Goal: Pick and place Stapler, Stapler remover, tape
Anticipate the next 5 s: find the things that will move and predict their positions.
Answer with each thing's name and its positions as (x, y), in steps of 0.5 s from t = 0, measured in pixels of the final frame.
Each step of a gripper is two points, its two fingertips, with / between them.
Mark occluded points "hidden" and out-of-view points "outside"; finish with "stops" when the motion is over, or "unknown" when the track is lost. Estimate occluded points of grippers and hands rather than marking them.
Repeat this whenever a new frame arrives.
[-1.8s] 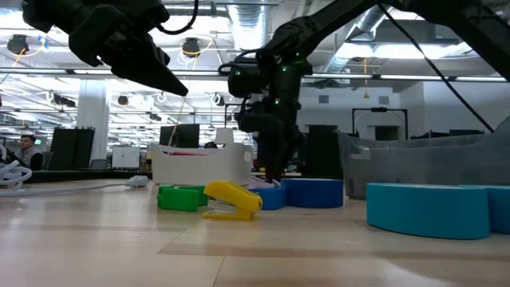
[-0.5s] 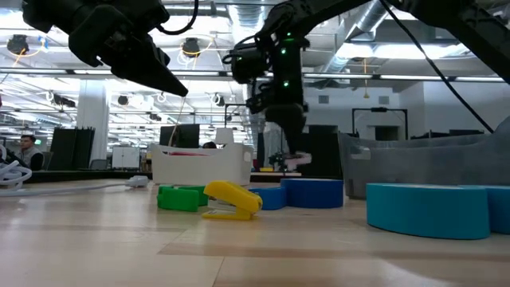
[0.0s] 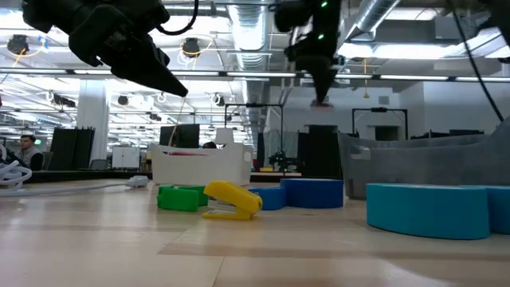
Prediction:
pink stapler: (321, 107) (367, 135) hidden hidden hidden hidden hidden hidden hidden hidden hidden
robot's right gripper: (322, 101)/(322, 101) (364, 128)/(364, 128) (386, 159)/(386, 159) (387, 164)/(388, 163) (380, 156)/(382, 155) (381, 118)/(382, 119) (404, 110)/(402, 112) (388, 134)/(388, 134) (391, 159)/(391, 159) (378, 161)/(375, 161) (387, 169)/(379, 169)

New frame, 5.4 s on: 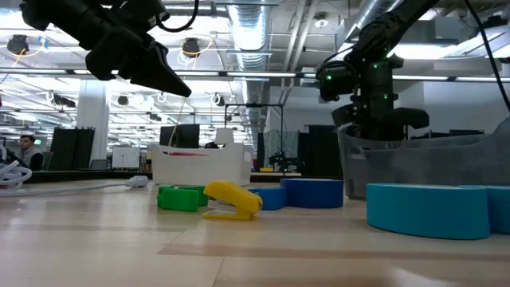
small staple remover: hidden hidden hidden hidden hidden hidden hidden (375, 140) (361, 129) (363, 136) hidden
robot's right gripper: (380, 174)/(374, 174) (381, 160)/(374, 161) (409, 162)/(397, 162) (416, 174)/(397, 175) (409, 182)/(392, 182) (409, 182)/(402, 182) (410, 168)/(403, 169) (369, 135)/(363, 136) (362, 131)/(359, 131) (365, 142)/(364, 142) (368, 166)/(367, 166)

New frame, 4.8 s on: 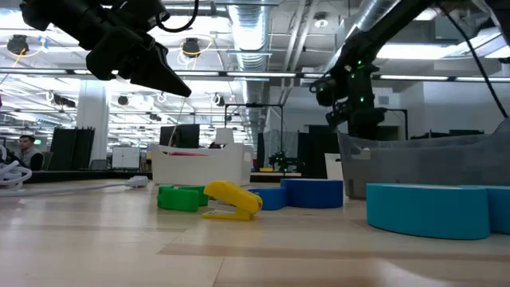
dark blue tape roll: (312, 193) (312, 193) (312, 193) (312, 193) (312, 193) (312, 193) (313, 193) (316, 193) (319, 190) (330, 112) (371, 90)
robot's right gripper: (367, 160)/(366, 160) (368, 162)/(365, 161) (355, 118)/(354, 119) (348, 82)/(347, 84) (288, 38)/(288, 39) (303, 147)/(297, 148) (310, 178)/(303, 179) (309, 180)/(304, 182) (318, 202)/(313, 203) (315, 135)/(313, 136) (363, 84)/(362, 85)

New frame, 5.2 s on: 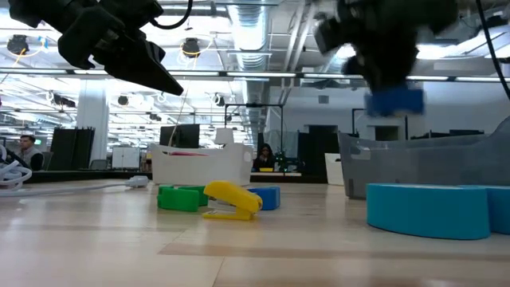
dark blue tape roll: (394, 102) (419, 162) (423, 180) (429, 188) stops
teal tape roll: (428, 210) (428, 210) (428, 210) (428, 210) (424, 211) (415, 211) (406, 212) (404, 212) (402, 194) (397, 147) (390, 110)
robot's right gripper: (385, 116)/(383, 117) (413, 174)/(411, 174) (414, 184)/(408, 183) (434, 134)/(425, 135) (383, 77)/(377, 87) (428, 174)/(413, 175) (396, 158)/(387, 164) (386, 169)/(377, 177) (399, 208)/(389, 211) (372, 163)/(369, 165) (382, 115)/(380, 115)

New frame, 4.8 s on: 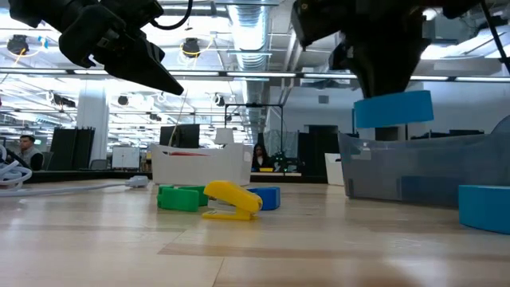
teal tape roll: (394, 109) (383, 112) (397, 147) (411, 167) (425, 164) stops
robot's left gripper: (182, 91)/(182, 91) (182, 92)/(182, 92) (180, 94)/(180, 94) (180, 94)/(180, 94) (181, 93)/(181, 93) (182, 91)/(182, 91) (182, 84)/(182, 84) (185, 55)/(185, 55) (179, 75)/(179, 75) (201, 34)/(201, 34) outside
robot's right gripper: (379, 122)/(377, 123) (374, 117)/(372, 116) (387, 149)/(386, 148) (406, 177)/(402, 175) (405, 125)/(395, 128) (335, 7)/(335, 8) (330, 70)/(329, 70) (327, 63)/(327, 64) (325, 71)/(325, 71) (325, 74)/(325, 75) (327, 85)/(327, 86)

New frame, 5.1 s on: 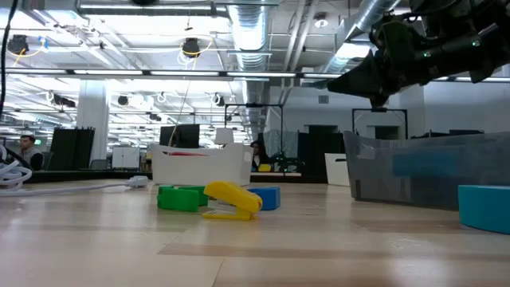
robot's left gripper: outside (257, 76)/(257, 76) (256, 36)/(256, 36) (258, 38)/(258, 38) (256, 43)/(256, 43) (204, 100)/(204, 100) (200, 129)/(200, 129) (219, 129)/(219, 129) (211, 159)/(223, 152) (207, 182)/(225, 175) (205, 184)/(222, 176)
robot's right gripper: (327, 86)/(327, 87) (328, 90)/(328, 91) (329, 94)/(329, 94) (330, 96)/(330, 97) (333, 105)/(333, 105) (339, 118)/(339, 118) (339, 118)/(339, 118) (339, 119)/(339, 119) (342, 125)/(342, 125) stops

